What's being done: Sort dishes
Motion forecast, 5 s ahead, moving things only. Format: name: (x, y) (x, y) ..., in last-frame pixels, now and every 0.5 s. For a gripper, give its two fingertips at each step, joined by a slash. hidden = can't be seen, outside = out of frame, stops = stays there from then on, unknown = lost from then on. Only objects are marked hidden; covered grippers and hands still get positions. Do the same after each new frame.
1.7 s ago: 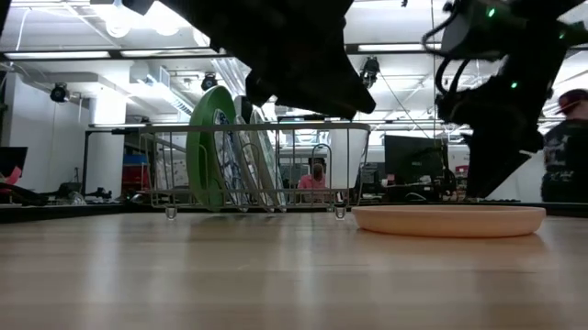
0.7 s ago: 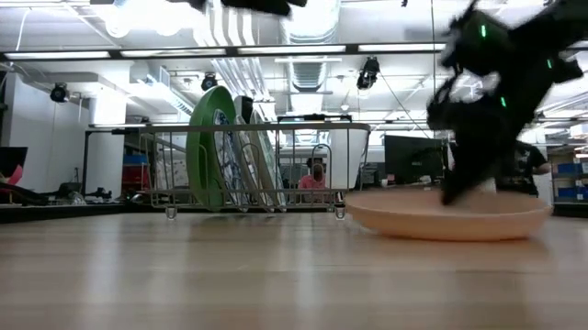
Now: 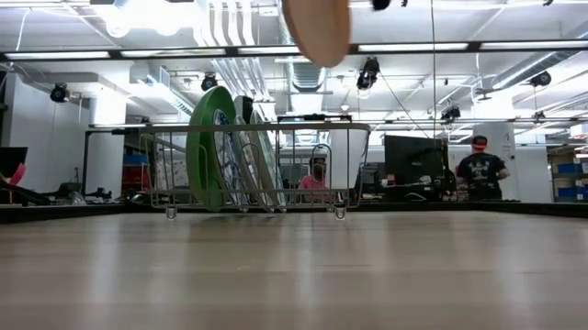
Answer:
peach plate: (316, 13) (304, 77) (291, 140) (288, 155) (283, 163) (338, 185) (409, 210) (409, 210) (408, 210) (429, 193) (380, 20)
right gripper: outside outside (280, 115)/(284, 117) (278, 108)/(283, 117) (280, 112)/(295, 121) outside outside (407, 159)/(413, 155) (424, 218)/(424, 209) (413, 186)/(415, 180) outside

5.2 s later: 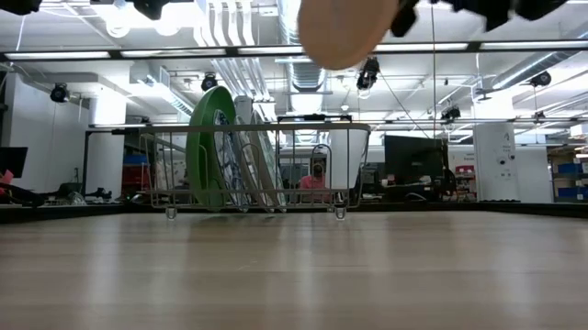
peach plate: (348, 14) (268, 22) (256, 72) (277, 106) (280, 139) (276, 151) stops
left gripper: outside outside outside outside outside outside outside (160, 62)/(157, 66) (141, 103)/(138, 106) (115, 111)/(112, 114) (97, 116)/(93, 119)
right gripper: outside (303, 0)/(307, 4) (288, 32)/(290, 39) (284, 50)/(288, 56) (289, 47)/(288, 61) (322, 24)/(313, 43) outside outside outside outside outside

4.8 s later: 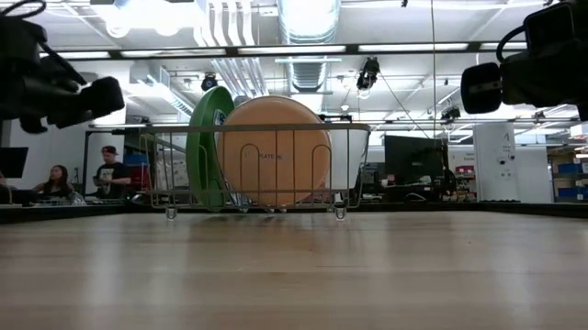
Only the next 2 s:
left gripper: (99, 112)/(96, 115) (93, 123)/(89, 126) (86, 134)/(83, 137) (85, 138)/(81, 140) (84, 141)/(81, 144)

